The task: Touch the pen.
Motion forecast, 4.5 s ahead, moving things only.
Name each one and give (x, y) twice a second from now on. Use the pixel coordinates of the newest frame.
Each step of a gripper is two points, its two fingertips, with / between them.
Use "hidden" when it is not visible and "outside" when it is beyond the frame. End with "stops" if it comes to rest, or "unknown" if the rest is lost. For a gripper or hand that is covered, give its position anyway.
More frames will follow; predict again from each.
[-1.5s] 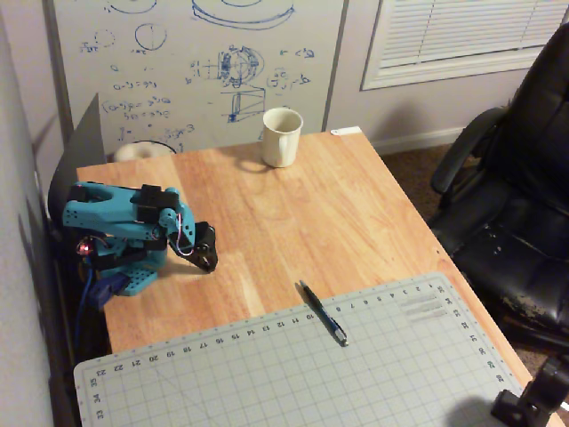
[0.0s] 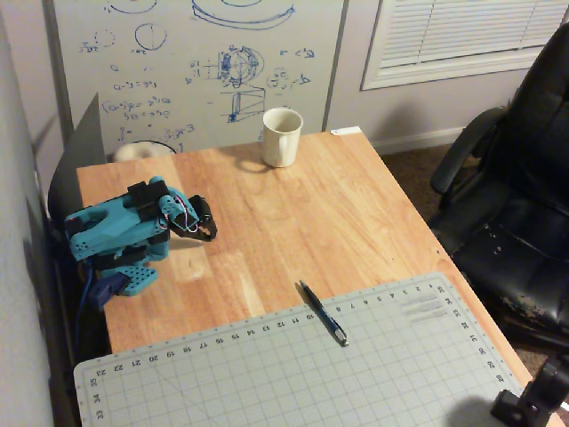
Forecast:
gripper: (211, 240)/(214, 237) (211, 240)/(215, 237) (217, 235)/(220, 231) (234, 220)/(236, 216) (257, 227)/(260, 223) (281, 252)/(285, 248) (306, 277)/(311, 274) (315, 289)/(321, 285) (314, 292)/(320, 287) (312, 295)/(320, 290)

